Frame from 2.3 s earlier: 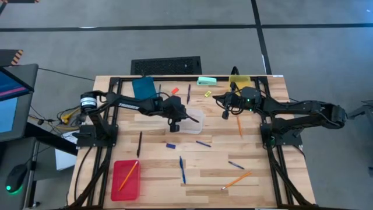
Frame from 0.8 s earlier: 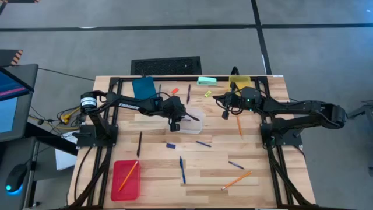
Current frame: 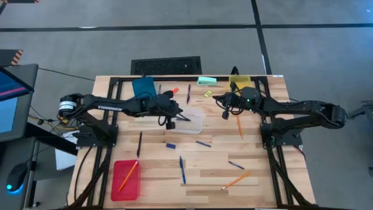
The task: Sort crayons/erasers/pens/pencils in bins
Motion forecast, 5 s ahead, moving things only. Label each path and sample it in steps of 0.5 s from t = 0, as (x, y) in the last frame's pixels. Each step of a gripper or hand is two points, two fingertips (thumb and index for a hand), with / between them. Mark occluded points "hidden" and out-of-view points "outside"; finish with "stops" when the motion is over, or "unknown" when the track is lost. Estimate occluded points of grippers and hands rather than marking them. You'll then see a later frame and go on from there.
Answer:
hand on the right: outside outside outside (227, 207)/(230, 200) (221, 201)/(225, 191) (219, 199)/(225, 190) (221, 199)/(226, 190) (224, 201)/(227, 193) (226, 203)/(229, 196) (225, 206)/(229, 201) (223, 209)/(227, 206)
robot's left gripper: (183, 111)/(183, 111) (181, 112)/(181, 112) (178, 110)/(178, 110) (176, 111)/(176, 111) (176, 112)/(176, 112) (176, 112)/(176, 112) (176, 113)/(176, 113) (176, 113)/(176, 113) (176, 114)/(176, 114) (176, 113)/(176, 113) (176, 104)/(176, 105)
robot's right gripper: (212, 97)/(212, 97) (213, 94)/(213, 94) (210, 91)/(210, 91) (208, 95)/(208, 89) (210, 98)/(208, 90) (209, 96)/(207, 88) (209, 97)/(207, 89) (208, 96)/(207, 90) (210, 98)/(209, 93) (210, 98)/(210, 95) (202, 95)/(202, 92)

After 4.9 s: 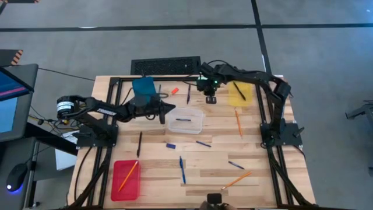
robot's left gripper: (176, 106)/(176, 106) (177, 99)/(178, 100) (182, 99)/(183, 100) (184, 98)/(185, 99) (184, 99)/(184, 99) (183, 97)/(183, 98) (181, 99)/(181, 99) (152, 87)/(153, 88) (144, 88)/(144, 88) (144, 94)/(144, 94) (144, 93)/(145, 96)
robot's right gripper: (205, 95)/(205, 93) (191, 99)/(190, 96) (186, 101)/(186, 98) (185, 101)/(184, 98) (184, 103)/(184, 100) (188, 103)/(187, 96) (206, 101)/(206, 100) (209, 100)/(209, 100) stops

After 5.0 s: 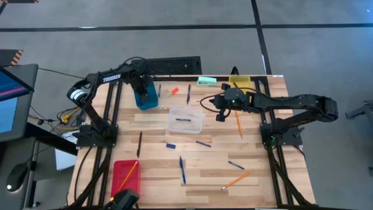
robot's left gripper: (144, 93)/(145, 96) (143, 91)/(145, 94) (137, 86)/(139, 91) (140, 86)/(140, 86) (152, 88)/(152, 88) (163, 109)/(163, 109) (167, 121)/(167, 121) (168, 133)/(168, 133) stops
robot's right gripper: (209, 102)/(209, 101) (210, 102)/(210, 102) (210, 102)/(210, 102) (211, 103)/(211, 102) (209, 97)/(209, 97) (209, 101)/(209, 100) (208, 107)/(208, 107) (211, 129)/(211, 127) (208, 140)/(210, 134) (205, 148)/(207, 141) (205, 145)/(207, 141)

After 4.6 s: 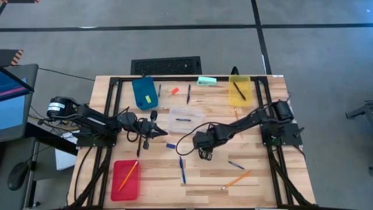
blue crayon: hidden hidden hidden hidden hidden hidden (189, 109) (184, 116) (185, 124) (186, 124) (186, 120)
robot's left gripper: (168, 134)/(168, 134) (168, 134)/(168, 134) (168, 134)/(168, 134) (168, 132)/(168, 132) (165, 123)/(165, 123) (164, 112)/(164, 112) (160, 99)/(160, 99) (158, 93)/(158, 93) (158, 95)/(158, 95) stops
robot's right gripper: (205, 147)/(207, 141) (206, 145)/(207, 142) (207, 144)/(207, 142) (209, 143)/(209, 141) (200, 132)/(200, 131) (193, 114)/(194, 113) (192, 109)/(192, 108) (185, 117)/(185, 116) (187, 127)/(187, 126) (188, 127)/(189, 126) (193, 124)/(194, 120)

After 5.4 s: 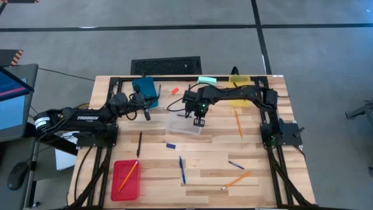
orange pencil: (239, 123) (239, 123) (239, 123) (239, 123) (239, 123) (238, 124) (240, 123) (225, 116) (204, 103) (190, 100) (187, 100)
robot's left gripper: (159, 97)/(159, 97) (159, 98)/(159, 98) (160, 102)/(160, 102) (160, 102)/(160, 102) (161, 103)/(161, 103) (161, 103)/(161, 103) (161, 104)/(161, 104) (161, 103)/(161, 103) (164, 98)/(165, 100) (178, 96)/(178, 100) (183, 95)/(183, 99)
robot's right gripper: (198, 116)/(198, 116) (198, 112)/(198, 112) (205, 116)/(205, 116) (231, 122)/(232, 121) (238, 122)/(242, 120) (237, 124)/(240, 123) (237, 124)/(238, 123) (225, 119)/(226, 118) (200, 103)/(201, 102) (189, 101)/(189, 100) (187, 102)/(187, 101)

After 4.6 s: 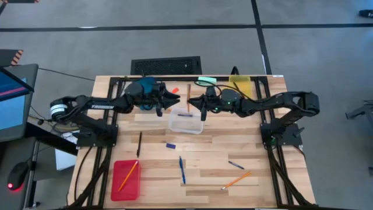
orange pencil: (188, 100) (187, 100) (186, 101) (186, 101) (186, 101) (186, 101) (186, 100) (171, 109) (151, 141) (129, 174) (126, 179)
robot's left gripper: (180, 96)/(180, 100) (184, 95)/(183, 98) (185, 95)/(185, 99) (190, 97)/(190, 100) (191, 96)/(189, 100) (189, 96)/(189, 97) (188, 95)/(188, 96) (176, 106)/(176, 106) (154, 139)/(154, 140) (139, 166)/(139, 166) (135, 171)/(135, 172)
robot's right gripper: (188, 101)/(188, 100) (186, 103)/(187, 102) (186, 103)/(186, 102) (186, 104)/(186, 103) (186, 103)/(186, 102) (186, 103)/(186, 102) (187, 104)/(188, 100) (195, 107)/(196, 106) (193, 107)/(193, 107) (194, 111)/(194, 111) (194, 111)/(194, 111)

